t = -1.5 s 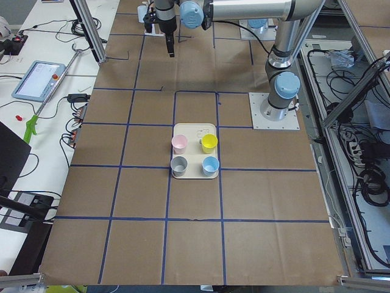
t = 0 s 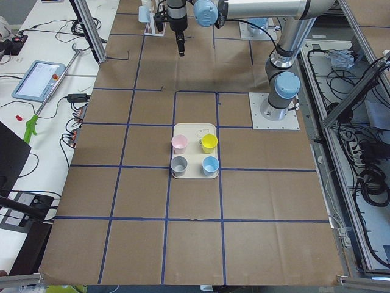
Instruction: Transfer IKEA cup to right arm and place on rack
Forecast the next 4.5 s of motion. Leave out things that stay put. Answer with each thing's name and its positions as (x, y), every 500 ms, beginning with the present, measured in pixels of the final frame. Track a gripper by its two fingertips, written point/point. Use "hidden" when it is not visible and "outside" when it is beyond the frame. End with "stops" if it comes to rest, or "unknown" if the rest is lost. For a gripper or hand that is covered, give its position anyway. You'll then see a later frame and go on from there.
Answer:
robot's right gripper: outside outside outside (168, 1)/outside (179, 2)/outside outside outside stops

